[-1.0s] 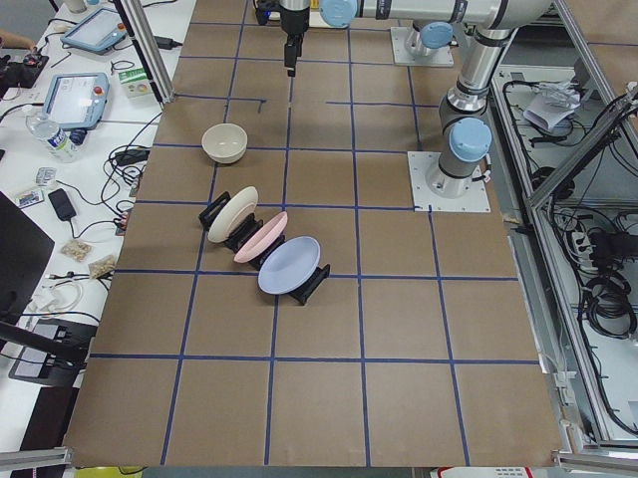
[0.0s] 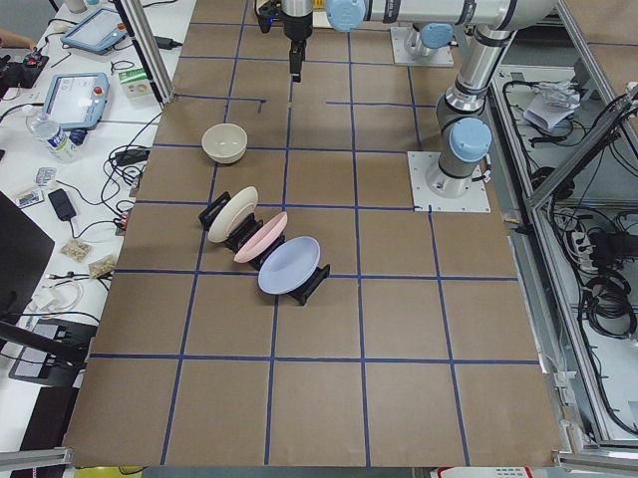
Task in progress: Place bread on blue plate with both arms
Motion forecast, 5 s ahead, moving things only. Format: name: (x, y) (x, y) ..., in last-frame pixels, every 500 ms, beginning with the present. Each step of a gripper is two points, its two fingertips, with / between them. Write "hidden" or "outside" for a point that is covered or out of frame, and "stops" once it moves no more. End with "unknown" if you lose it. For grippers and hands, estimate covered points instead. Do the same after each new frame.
blue plate: (289, 265) (289, 265) (289, 265) (289, 265) (289, 265) (289, 265) (289, 265) (291, 262) (307, 249) (326, 233) (337, 183)
right gripper: (296, 83)/(297, 75) (293, 108)/(293, 99) (292, 146)/(290, 137) (302, 209)/(298, 201) (309, 254)/(302, 246) (310, 268)/(303, 260) (311, 280)/(304, 272) (310, 279)/(306, 273) (325, 268)/(321, 263) (344, 254)/(340, 250) (355, 214)/(352, 209)

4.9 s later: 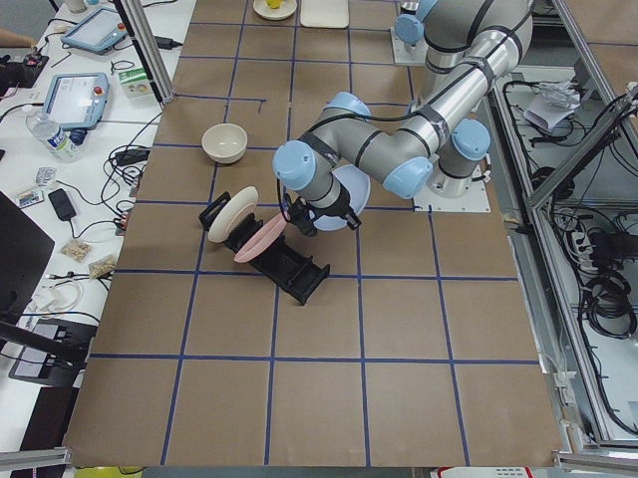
blue plate: (339, 197) (329, 144) (305, 106) (293, 90) (294, 97) stops
yellow ridged bread: hidden hidden hidden hidden (297, 7) (290, 34) (285, 61) (292, 79) (297, 92) stops
left gripper: outside outside outside outside (294, 12)/(295, 6) (287, 39)/(288, 32) (282, 66)/(284, 59) (289, 84)/(291, 77) (295, 98)/(297, 91) (291, 96)/(293, 88) (285, 85)/(288, 75)
right gripper: (357, 227)/(354, 222) (346, 177)/(344, 172) (314, 131)/(313, 127) (299, 111)/(299, 107) (300, 116)/(300, 112) (294, 116)/(295, 111) (292, 114)/(293, 107) (304, 99)/(304, 91) (317, 84)/(317, 75) (314, 80)/(314, 72) (310, 79)/(310, 71)

